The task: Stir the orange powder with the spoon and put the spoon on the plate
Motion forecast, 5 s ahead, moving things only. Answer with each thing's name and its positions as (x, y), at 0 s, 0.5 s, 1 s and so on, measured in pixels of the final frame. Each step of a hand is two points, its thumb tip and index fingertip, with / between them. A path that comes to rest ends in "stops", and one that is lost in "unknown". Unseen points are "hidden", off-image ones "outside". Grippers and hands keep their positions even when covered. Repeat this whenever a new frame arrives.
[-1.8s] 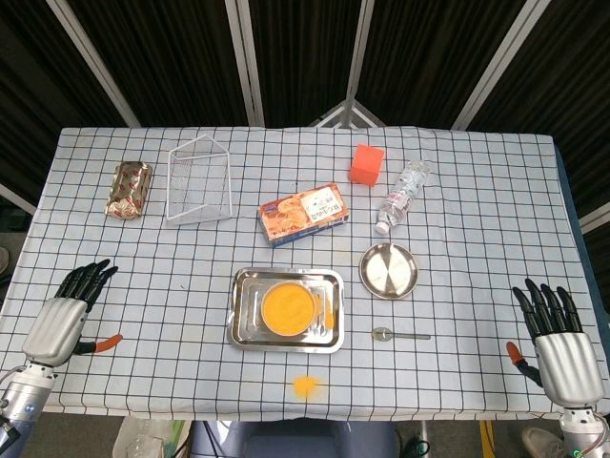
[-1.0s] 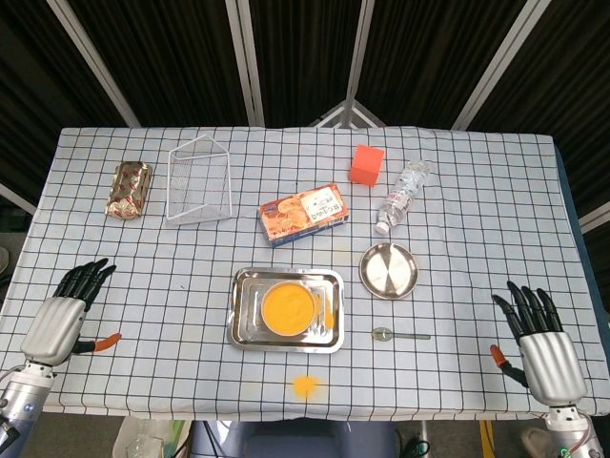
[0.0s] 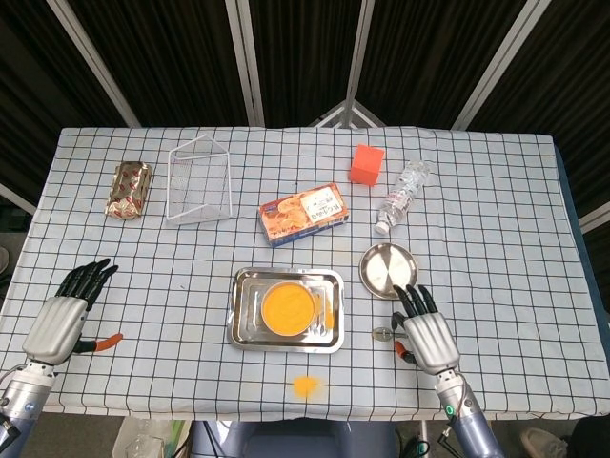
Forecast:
clear plastic spoon: (398, 335) (398, 335) (398, 335) (398, 335) (398, 335) (398, 335) (398, 335) (398, 335) (399, 325) (394, 313) (362, 303)
right robot hand: (396, 343)/(394, 328) (405, 341)/(402, 324) (411, 338)/(409, 324) (412, 338)/(410, 326) (415, 339)/(413, 329) (418, 339)/(417, 331) (419, 337)/(417, 333) (419, 338)/(417, 334) (420, 329)/(419, 324) (417, 317)/(416, 312) (388, 306)/(386, 299)

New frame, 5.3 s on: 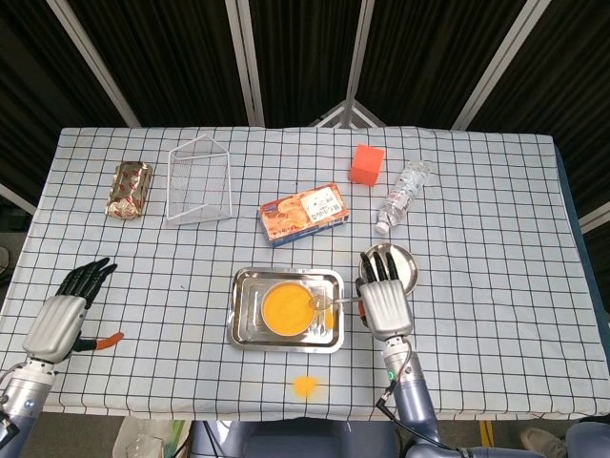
clear plastic spoon: (336, 301) (312, 303) (304, 304) stops
right robot hand: (361, 302)/(359, 296) (336, 303)/(335, 297) (326, 304)/(324, 296) (330, 305)/(328, 298) (340, 306)/(339, 299) (339, 306)/(337, 299) (327, 306)/(325, 299) stops

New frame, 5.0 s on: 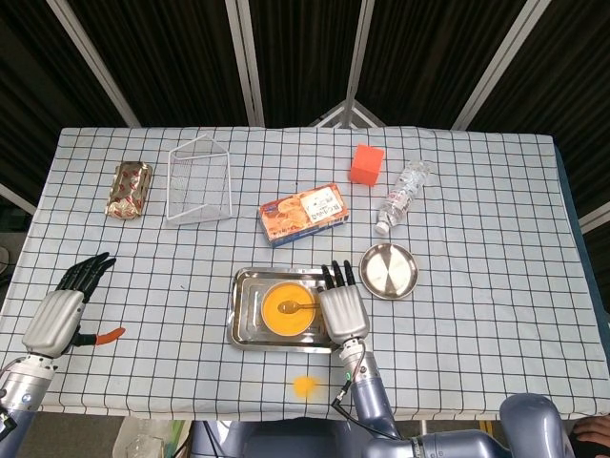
clear plastic spoon: (305, 306) (306, 306) (307, 312) (304, 307) (302, 305) (306, 301) (312, 299) (316, 299) (316, 302) (311, 308) (303, 307)
right robot hand: (324, 308)/(322, 301) (324, 308)/(322, 302) (326, 309)/(324, 302) (326, 304)/(323, 298) (323, 301)/(319, 293) (324, 298)/(320, 290) (325, 295)/(320, 288) (327, 294)/(319, 287) (328, 296)/(319, 290) (321, 303)/(312, 296) (313, 303)/(302, 297)

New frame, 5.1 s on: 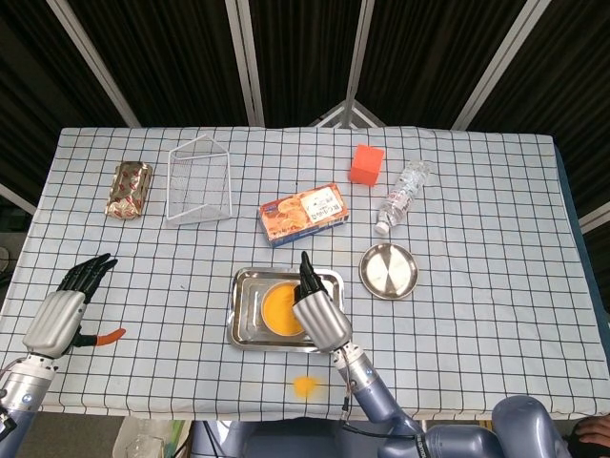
clear plastic spoon: (301, 306) (303, 303) (315, 301) (314, 306) (306, 310) (302, 309) (298, 308) (294, 311) (297, 310) (305, 306) (303, 306)
right robot hand: (312, 302)/(300, 297) (313, 298)/(302, 292) (325, 295)/(315, 289) (324, 302)/(315, 295) (317, 305)/(306, 299) (313, 304)/(301, 298) (309, 303)/(296, 297) (307, 305)/(293, 301) (310, 304)/(296, 300) (317, 300)/(305, 295) (315, 300)/(302, 295)

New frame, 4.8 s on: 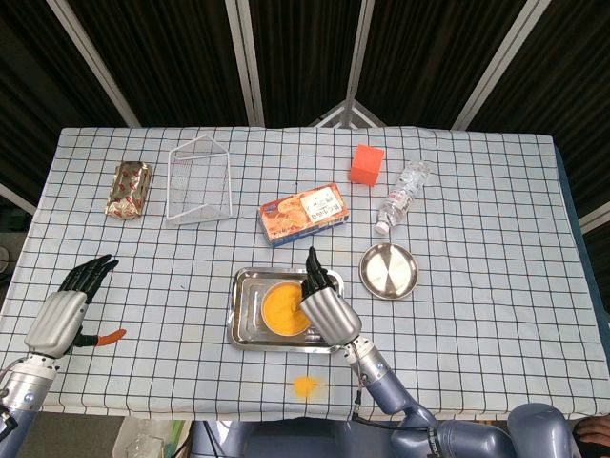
clear plastic spoon: (308, 303) (297, 309) (296, 311) (307, 305) (316, 301) (320, 302) (314, 309) (306, 313) (302, 311) stops
right robot hand: (319, 298)/(308, 292) (310, 303)/(296, 299) (311, 305)/(295, 302) (319, 300)/(307, 295) (327, 297)/(314, 291) (333, 297)/(322, 291) (325, 305)/(314, 299) (317, 309)/(304, 304) (314, 305)/(301, 300) (315, 296)/(299, 299) (314, 291)/(297, 299)

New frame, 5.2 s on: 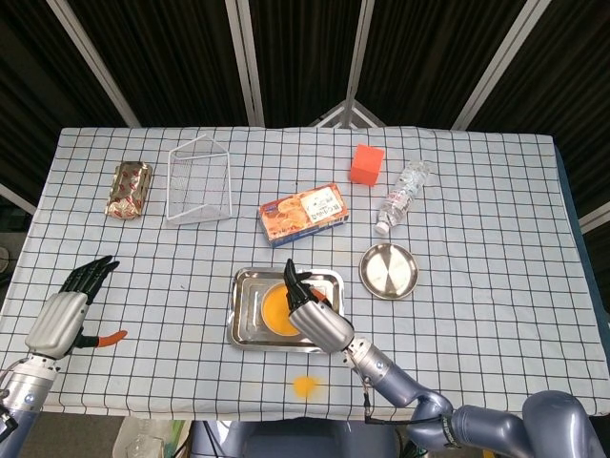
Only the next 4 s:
clear plastic spoon: (299, 306) (307, 302) (342, 279) (404, 257) (410, 265) (415, 267) (413, 270) stops
right robot hand: (313, 290)/(295, 300) (321, 288)/(303, 296) (352, 270)/(337, 266) (415, 257)/(406, 251) (421, 265)/(416, 260) (426, 268)/(421, 260) (426, 274)/(417, 244) (451, 287)/(439, 250) (482, 302)/(469, 261)

